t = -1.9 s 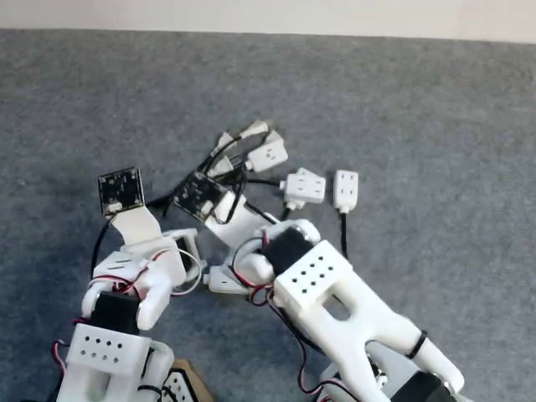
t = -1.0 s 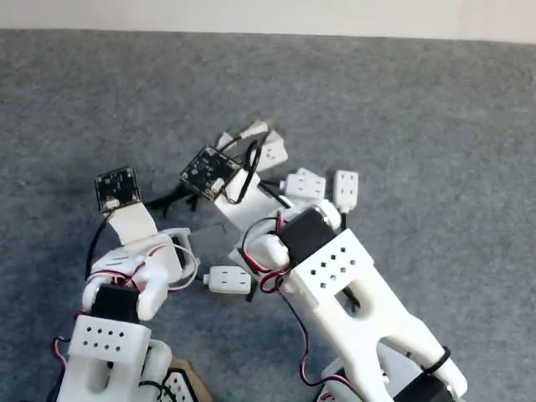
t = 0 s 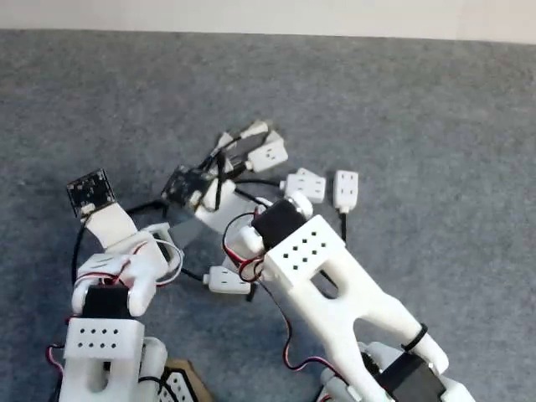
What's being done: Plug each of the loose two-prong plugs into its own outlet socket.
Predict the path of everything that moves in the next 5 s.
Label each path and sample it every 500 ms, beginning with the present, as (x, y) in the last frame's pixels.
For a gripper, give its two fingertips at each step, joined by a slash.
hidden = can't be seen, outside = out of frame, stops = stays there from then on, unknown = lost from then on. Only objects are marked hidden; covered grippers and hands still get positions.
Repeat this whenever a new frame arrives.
left gripper: (203, 220)/(151, 264) (196, 215)/(149, 264) (179, 207)/(140, 267) (154, 195)/(125, 269) (143, 189)/(119, 270) (143, 189)/(119, 270) (149, 189)/(120, 269) (160, 199)/(124, 265) (183, 251)/(141, 258) (215, 288)/(181, 265) (224, 303)/(211, 264)
right gripper: (240, 272)/(252, 261) (244, 275)/(249, 261) (245, 276)/(248, 261) (245, 276)/(248, 261) (245, 276)/(248, 261) (245, 276)/(247, 260) (242, 270)/(246, 254) (241, 247)/(247, 232) (270, 194)/(287, 184) (370, 246)/(386, 245) (360, 293)/(376, 292)

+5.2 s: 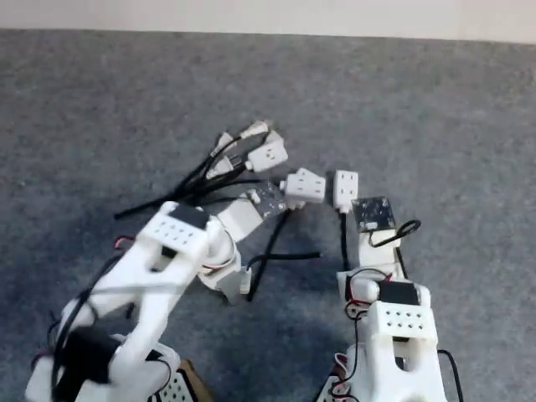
white outlet socket with black cord: (295, 187) (295, 187) (295, 187) (295, 187) (295, 187) (295, 187) (295, 187) (295, 187) (295, 187) (289, 184) (284, 182)
left gripper: (232, 304)/(223, 266) (192, 252)/(182, 221) (152, 200)/(141, 175) outside outside outside outside outside (296, 193)/(261, 172) (294, 194)/(268, 171) (292, 194)/(274, 171)
right gripper: (358, 296)/(374, 295) (358, 297)/(374, 296) (358, 298)/(374, 296) (358, 298)/(374, 296) (358, 298)/(374, 296) (358, 298)/(374, 296) (367, 298)/(383, 298) (378, 298)/(393, 299) (389, 297)/(404, 301) (386, 295)/(401, 298) (383, 293)/(398, 295)

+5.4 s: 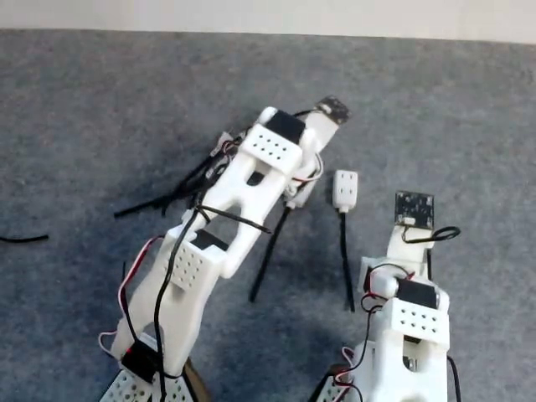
white outlet socket with black cord: (280, 180) (230, 228) (181, 277) (182, 281) (198, 285) (206, 288) (206, 288) (211, 281) (210, 274) (211, 280) (211, 280)
left gripper: (290, 194)/(280, 171) (233, 242)/(226, 217) (177, 289)/(172, 264) (180, 294)/(172, 269) (188, 287)/(180, 263) (184, 284)/(177, 258) (198, 305)/(195, 275) (214, 296)/(207, 271) (206, 271)/(198, 254) (207, 278)/(199, 258) (210, 292)/(205, 268)

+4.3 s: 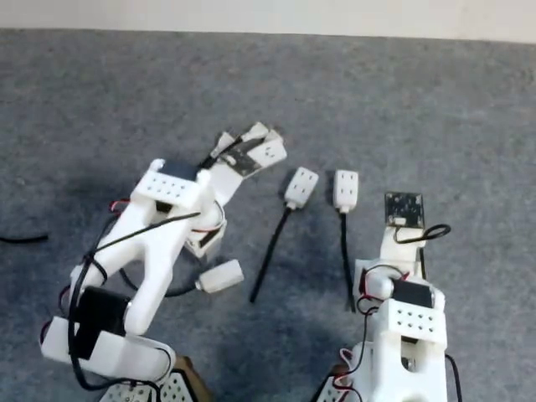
white outlet socket with black cord: (211, 280) (211, 280) (211, 280) (215, 270) (213, 252) (212, 250) (214, 250) (214, 245) (216, 247) (216, 247) (212, 236)
left gripper: (206, 267)/(197, 251) (208, 293)/(204, 268) (214, 291)/(207, 269) (221, 281)/(212, 260) (223, 268)/(211, 245) (217, 249)/(207, 233) (219, 243)/(209, 230) (206, 226)/(197, 213) (204, 228)/(193, 211) (231, 261)/(214, 235) (222, 251)/(210, 226)

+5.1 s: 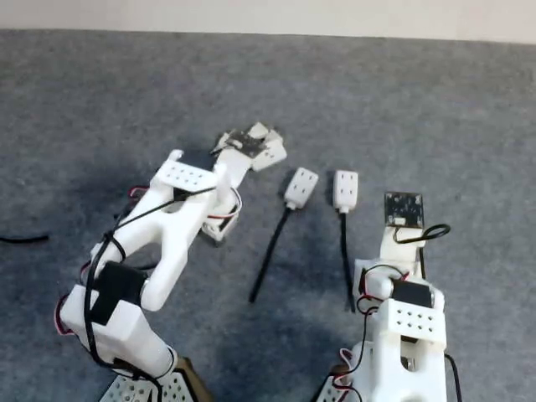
white outlet socket with black cord: (211, 233) (214, 219) (201, 206) (198, 212) (236, 266) (211, 293) (206, 288) (207, 282) (208, 285) (210, 278) (209, 262)
left gripper: (219, 246)/(208, 223) (222, 231)/(209, 211) (209, 211)/(193, 195) (205, 224)/(193, 203) (232, 287)/(229, 260) (204, 317)/(204, 282) (196, 301)/(194, 274) (202, 271)/(194, 254) (193, 253)/(186, 236) (200, 266)/(193, 246) (207, 275)/(200, 251)

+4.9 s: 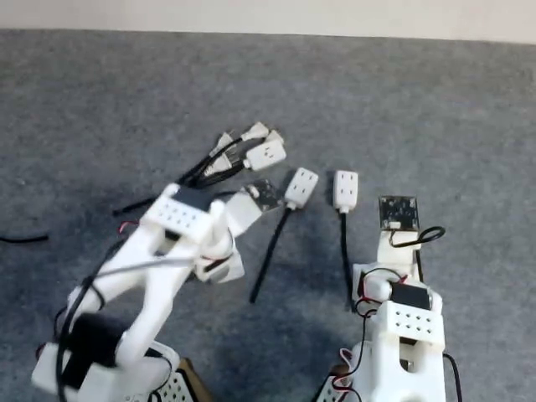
white outlet socket with black cord: (212, 271) (198, 224) (182, 199) (191, 214) (195, 220) stops
white outlet socket with black cord: (296, 197) (296, 197) (296, 197) (296, 197) (296, 197) (303, 198) (299, 197) (297, 196) (296, 202) (294, 218) (293, 221)
left gripper: (209, 283)/(203, 260) (199, 240)/(190, 215) (185, 213)/(175, 189) (238, 191)/(210, 171) (274, 181)/(240, 164) (298, 186)/(257, 172) (311, 177)/(268, 174) (312, 187)/(282, 178) (309, 188)/(289, 180) (313, 213)/(294, 197) (311, 214)/(293, 199)

